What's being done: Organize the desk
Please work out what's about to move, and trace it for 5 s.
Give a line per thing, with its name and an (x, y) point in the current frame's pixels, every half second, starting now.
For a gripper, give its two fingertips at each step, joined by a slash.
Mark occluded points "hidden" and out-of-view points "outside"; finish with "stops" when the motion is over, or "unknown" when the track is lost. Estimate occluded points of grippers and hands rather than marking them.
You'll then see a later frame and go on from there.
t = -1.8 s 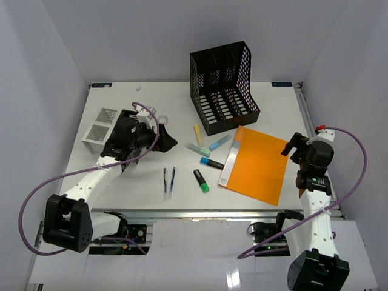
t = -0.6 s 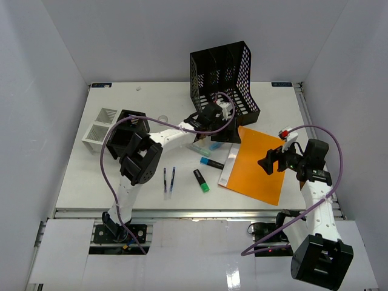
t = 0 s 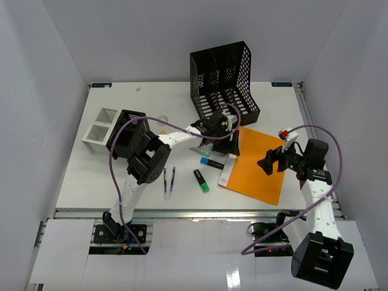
orange folder: (256, 165) (256, 165) (257, 165) (258, 165) (260, 164) (260, 162) (259, 157) (252, 146) (240, 134) (237, 133) (236, 130)
robot's left gripper: (227, 152)/(239, 154) (229, 154)/(240, 156) (230, 154)/(241, 155) (233, 154)/(243, 155) (235, 156)/(244, 156) (246, 154)/(252, 154) (247, 154)/(248, 154) (246, 135)/(247, 136) (226, 134)/(228, 135) (225, 134)/(226, 135) (221, 131)/(222, 133)
robot's right gripper: (258, 162)/(273, 152) (262, 159)/(278, 154) (277, 156)/(293, 161) (277, 156)/(290, 162) (280, 153)/(288, 157) (277, 153)/(284, 157) (274, 154)/(284, 158) (270, 149)/(283, 140) (271, 137)/(282, 125) (258, 134)/(265, 124) (259, 129)/(267, 119)

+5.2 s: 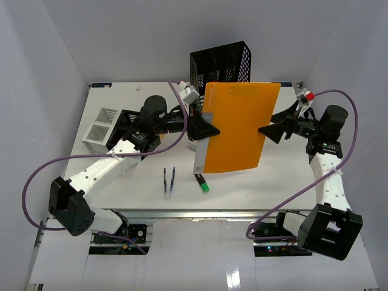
orange folder: (235, 127) (238, 127) (236, 126) (237, 126) (237, 124) (236, 118) (235, 115) (235, 116) (234, 109) (244, 86) (253, 70)
robot's left gripper: (219, 129)/(220, 131) (221, 129)/(221, 131) (217, 126)/(218, 127) (218, 126)/(219, 128) (216, 125)/(217, 126) (215, 119)/(215, 121) (214, 115)/(215, 117) (213, 114)/(214, 116) (194, 99)/(206, 111) (163, 120)/(180, 129) (157, 136)/(174, 144)
robot's right gripper: (258, 128)/(266, 118) (250, 130)/(251, 123) (251, 131)/(251, 130) (251, 136)/(250, 127) (254, 131)/(253, 120) (257, 120)/(258, 103) (249, 116)/(251, 103) (249, 113)/(249, 113) (249, 109)/(249, 109) (258, 78)/(258, 78) (261, 70)/(262, 70)

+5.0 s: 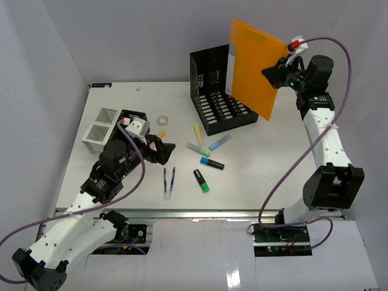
orange folder: (255, 70) (233, 74) (231, 62) (229, 67) (226, 77) (228, 79) (235, 79) stops
robot's left gripper: (157, 136)/(174, 144) (156, 143)/(173, 150) (156, 146)/(173, 152) (156, 146)/(173, 152) (157, 148)/(174, 153) (163, 156)/(180, 159) (165, 168)/(177, 168) (169, 170)/(180, 171) (171, 168)/(180, 169) (172, 172)/(178, 172) (176, 170)/(177, 171)
robot's right gripper: (262, 70)/(262, 70) (238, 73)/(238, 72) (236, 62)/(237, 62) (231, 80)/(231, 80) (223, 98)/(237, 87) (244, 99)/(260, 86) (246, 152)/(258, 137) (252, 155)/(264, 142) stops

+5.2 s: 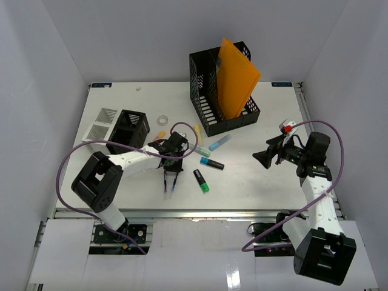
blue pen: (175, 182) (163, 138) (136, 102) (128, 103) (129, 114) (129, 120) stops
robot's left gripper: (177, 170)/(179, 170) (170, 114)/(171, 114) (127, 86)/(128, 86) (123, 87)/(125, 87) (125, 97)/(126, 97) (118, 106)/(135, 104) (135, 112)/(150, 110) (155, 164)/(170, 161) (162, 173)/(172, 173) (163, 172)/(168, 172) (165, 171)/(166, 171)

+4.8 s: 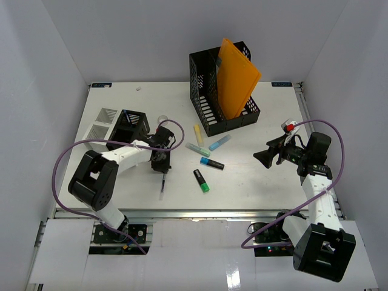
dark purple pen: (163, 184) (158, 168) (137, 109) (128, 101) (127, 110) (129, 118) stops
black highlighter with blue cap: (212, 163) (212, 163) (212, 163) (212, 163) (212, 163) (212, 163) (212, 163) (212, 163) (212, 164) (213, 165) (223, 156)
robot's left gripper: (165, 171)/(166, 172) (167, 158)/(168, 158) (134, 94)/(134, 94) (122, 88)/(123, 88) (119, 93)/(120, 93) (115, 102)/(130, 99) (129, 105)/(144, 103) (154, 142)/(162, 142) (154, 145)/(163, 144) (171, 156)/(178, 153) (189, 156)/(198, 150)
robot's right gripper: (254, 153)/(266, 143) (254, 153)/(266, 143) (254, 153)/(266, 143) (254, 153)/(266, 143) (254, 153)/(266, 143) (254, 154)/(267, 143) (237, 162)/(246, 147) (212, 175)/(220, 159) (213, 170)/(219, 159) (215, 170)/(217, 165) (226, 158)/(228, 154)

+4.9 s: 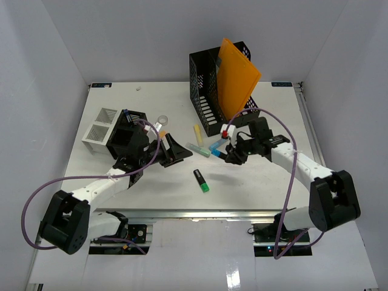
black highlighter with blue cap: (222, 156) (225, 156) (225, 155) (224, 155) (216, 156) (165, 126) (130, 116) (123, 122) (124, 131) (129, 144) hidden
robot's left gripper: (184, 158)/(192, 153) (210, 148)/(220, 143) (220, 148)/(225, 146) (222, 147)/(224, 146) (215, 148)/(218, 147) (168, 118)/(171, 118) (124, 108)/(127, 107) (117, 114)/(120, 113) (115, 122)/(118, 121) (114, 129)/(125, 125) (128, 127)/(144, 123)
robot's right gripper: (225, 161)/(226, 156) (227, 161)/(229, 157) (227, 159)/(229, 155) (228, 161)/(230, 154) (229, 163)/(232, 150) (233, 164)/(236, 149) (235, 162)/(239, 147) (236, 161)/(240, 147) (236, 161)/(240, 147) (237, 160)/(241, 146) (235, 162)/(239, 149)

